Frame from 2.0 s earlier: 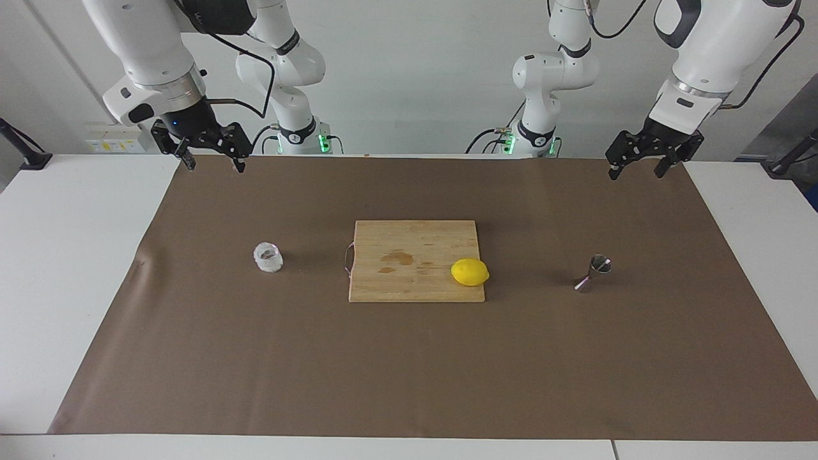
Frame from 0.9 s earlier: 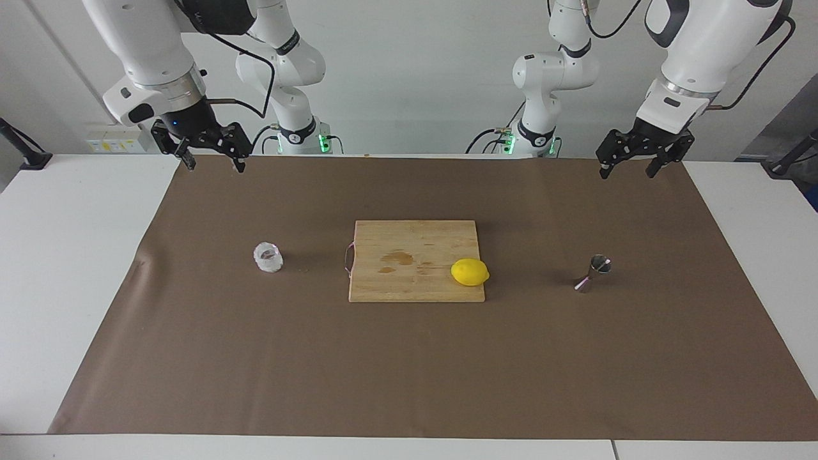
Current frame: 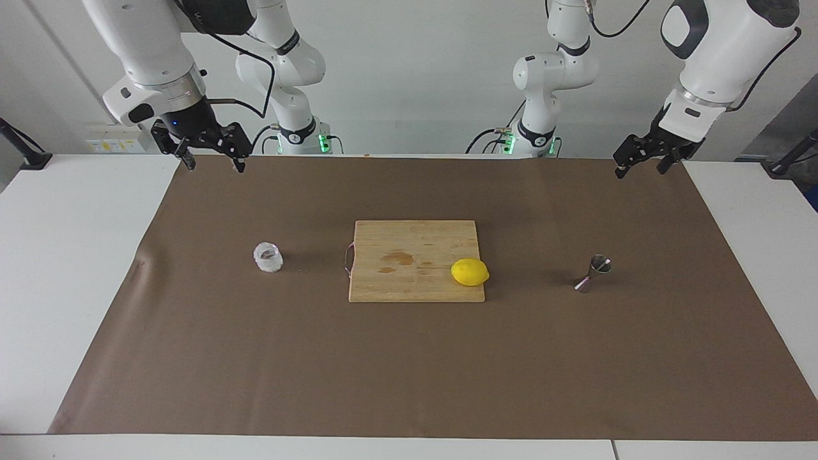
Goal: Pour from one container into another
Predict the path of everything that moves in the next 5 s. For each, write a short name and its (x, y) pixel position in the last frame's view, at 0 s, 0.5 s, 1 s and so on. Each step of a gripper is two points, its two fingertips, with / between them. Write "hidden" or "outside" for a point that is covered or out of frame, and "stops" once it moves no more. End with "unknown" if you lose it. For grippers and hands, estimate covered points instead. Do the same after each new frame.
robot's left gripper: (622, 175)/(661, 171) (626, 196)/(653, 190) (629, 228)/(634, 212) (622, 243)/(616, 211) (627, 262)/(617, 228) (629, 263)/(619, 229) (624, 269)/(616, 235) (620, 272)/(612, 239) (617, 277)/(608, 245) (615, 283)/(605, 251) (612, 285)/(601, 254)

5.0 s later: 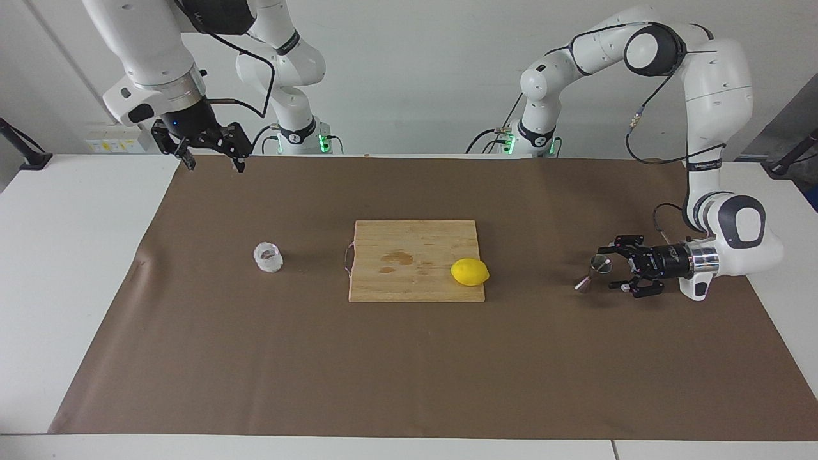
metal jigger: (593, 272) (593, 272) (593, 272) (593, 272) (593, 272) (593, 272) (593, 272) (593, 272) (593, 273) (588, 271) (552, 256)
robot's left gripper: (612, 285)/(601, 254) (609, 285)/(599, 257) (605, 283)/(597, 261) (603, 281)/(596, 263) (601, 280)/(594, 262) (599, 280)/(592, 260) (598, 276)/(592, 257) (600, 276)/(593, 257) (599, 275)/(593, 259) (596, 274)/(591, 258) (557, 255)/(554, 238)

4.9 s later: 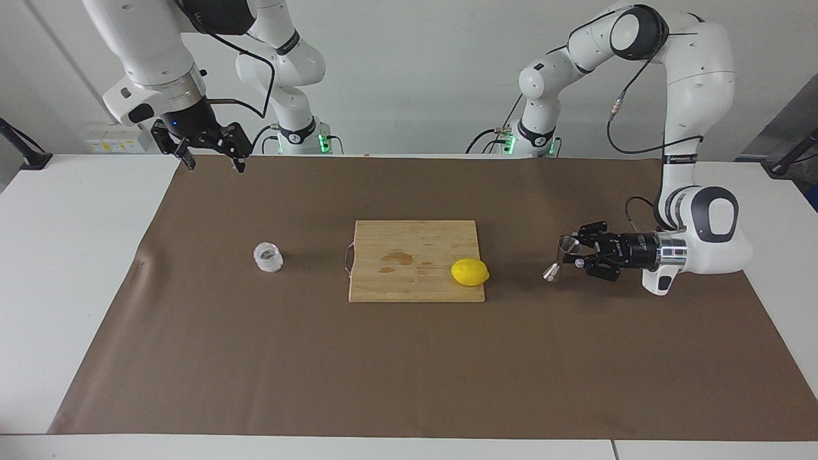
metal jigger: (561, 258) (486, 243) (434, 248) (405, 251) (395, 253) stops
robot's left gripper: (565, 259)/(562, 242) (489, 245)/(488, 228) (430, 251)/(429, 233) (397, 255)/(395, 238) (388, 255)/(384, 239) (388, 256)/(385, 240) (400, 266)/(392, 237) (416, 273)/(407, 244) (451, 282)/(441, 253) (484, 278)/(479, 253) (505, 272)/(511, 251)

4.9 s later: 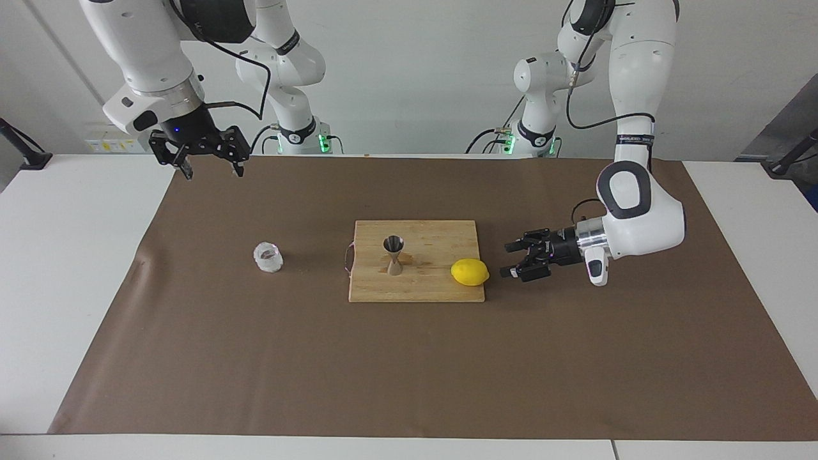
small clear cup: (268, 257) (268, 257) (268, 257) (268, 257) (268, 257) (268, 257) (268, 257) (268, 257) (269, 256) (277, 254) (295, 250)
robot's left gripper: (503, 273)/(508, 251) (521, 273)/(535, 255) (534, 266)/(556, 256) (555, 255)/(587, 254) (571, 232)/(608, 231) (580, 208)/(618, 206) (598, 207)/(636, 206) (627, 194)/(667, 193) (622, 191)/(665, 192) (608, 192)/(651, 194) (612, 195)/(655, 197)
robot's right gripper: (192, 176)/(240, 173) (205, 216)/(248, 198) (220, 245)/(247, 215) (240, 266)/(252, 235) (254, 263)/(262, 234) (253, 269)/(260, 241) (257, 270)/(264, 243) (261, 271)/(268, 243) (267, 271)/(274, 247) (278, 268)/(281, 254) (293, 266)/(297, 251)

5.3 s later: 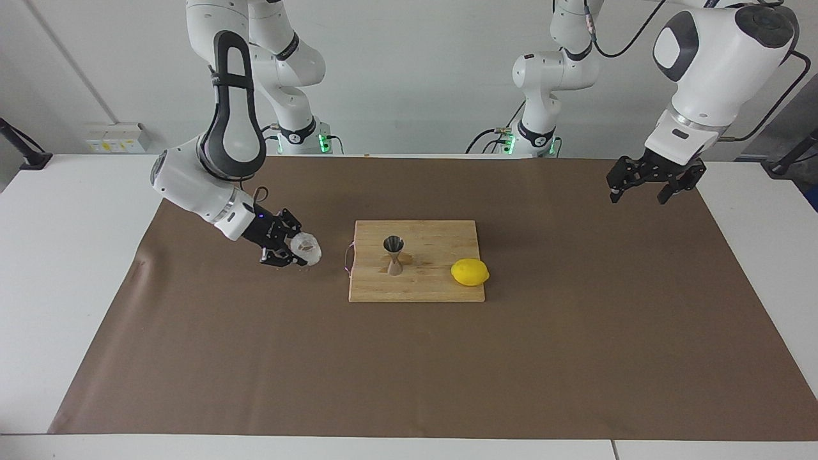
small clear cup: (305, 248) (335, 242) (361, 239) (371, 242) (373, 244) (374, 243) (369, 244) (368, 243) (368, 238) stops
robot's left gripper: (617, 199)/(661, 200) (625, 201)/(669, 201) (629, 198)/(673, 197) (632, 190)/(675, 189) (631, 189)/(675, 189) (624, 190)/(668, 190) (622, 190)/(665, 189) (625, 190)/(668, 189) (626, 190)/(669, 189) (701, 183)/(738, 173) (694, 184)/(731, 175)
robot's right gripper: (306, 263)/(311, 247) (334, 258)/(338, 241) (360, 255)/(362, 238) (371, 257)/(369, 242) (371, 259)/(366, 245) (375, 257)/(367, 244) (372, 258)/(362, 245) (373, 256)/(363, 244) (373, 254)/(361, 242) stops

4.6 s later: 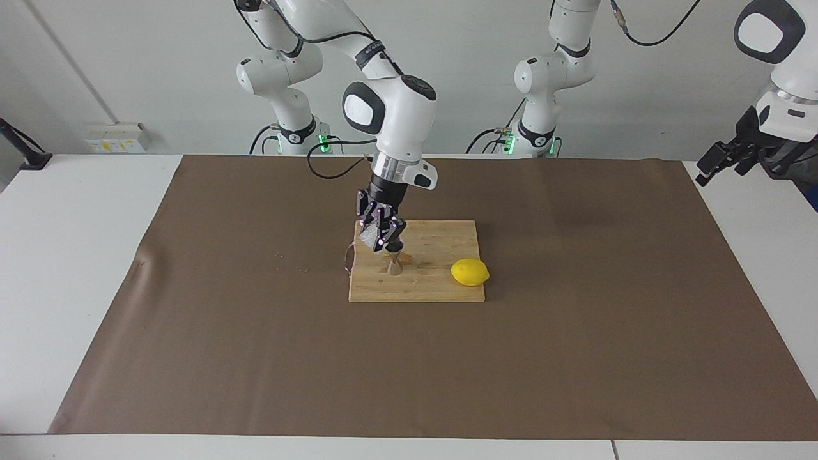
small clear cup: (373, 235) (373, 235) (373, 235) (372, 235) (372, 235) (374, 238) (362, 242) (337, 247) (313, 249) (292, 249) (284, 248)
robot's left gripper: (704, 182)/(740, 172) (694, 184)/(731, 175) (634, 189)/(678, 187) (619, 189)/(664, 188) (621, 198)/(666, 197) (624, 198)/(668, 197) stops
robot's right gripper: (377, 249)/(365, 238) (377, 249)/(365, 238) (375, 250)/(365, 238) (378, 246)/(369, 234) (374, 249)/(366, 236) (375, 251)/(369, 238) (364, 255)/(360, 241) (327, 266)/(327, 250) (310, 265)/(310, 249) (291, 263)/(292, 248) (279, 262)/(280, 248)

